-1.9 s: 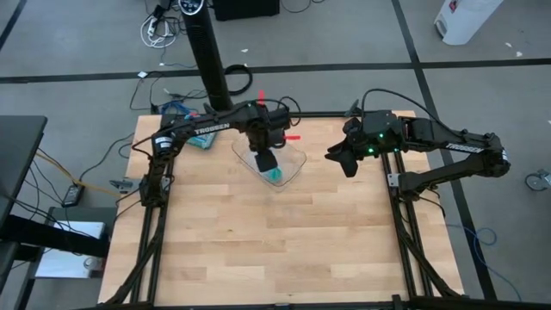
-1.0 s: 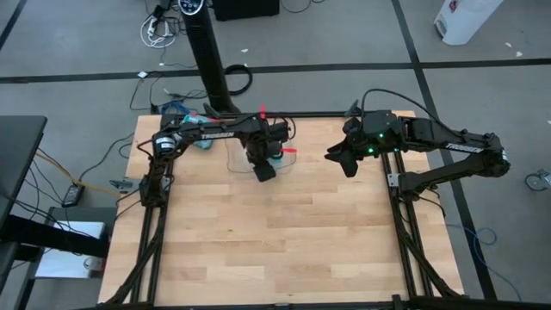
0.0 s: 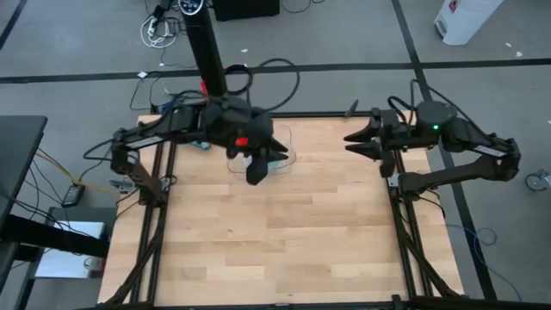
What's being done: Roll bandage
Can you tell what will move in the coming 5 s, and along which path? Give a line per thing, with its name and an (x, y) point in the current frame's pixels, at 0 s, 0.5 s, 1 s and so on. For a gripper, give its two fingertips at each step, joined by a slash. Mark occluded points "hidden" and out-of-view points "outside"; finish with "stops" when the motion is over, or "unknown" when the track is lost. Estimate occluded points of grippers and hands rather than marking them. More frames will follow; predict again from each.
robot's left gripper: (288, 150)/(288, 156) (289, 170)/(288, 175) (271, 184)/(270, 187) (256, 200)/(256, 202) (242, 205)/(241, 206) (236, 208)/(236, 208) stops
robot's right gripper: (344, 147)/(343, 140) (372, 152)/(370, 148) (388, 155)/(386, 154) (380, 169)/(380, 168) (376, 170)/(376, 170) (376, 167)/(376, 167) (371, 152)/(371, 152) (349, 156)/(349, 156) (349, 157)/(349, 157) stops

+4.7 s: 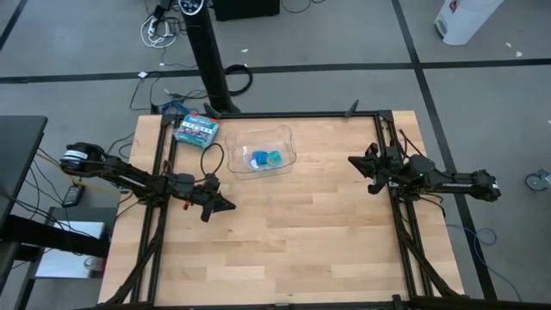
robot's left gripper: (236, 208)/(236, 208) (236, 208)/(236, 208) (236, 208)/(236, 208) (236, 208)/(236, 208) (236, 208)/(236, 208) (227, 209)/(227, 209) (222, 204)/(222, 205) (219, 204)/(219, 204) (216, 201)/(216, 201) stops
robot's right gripper: (348, 158)/(348, 158) (344, 165)/(344, 165) (340, 176)/(340, 176) (339, 179)/(339, 179) (339, 179)/(339, 179) (344, 173)/(344, 173) stops

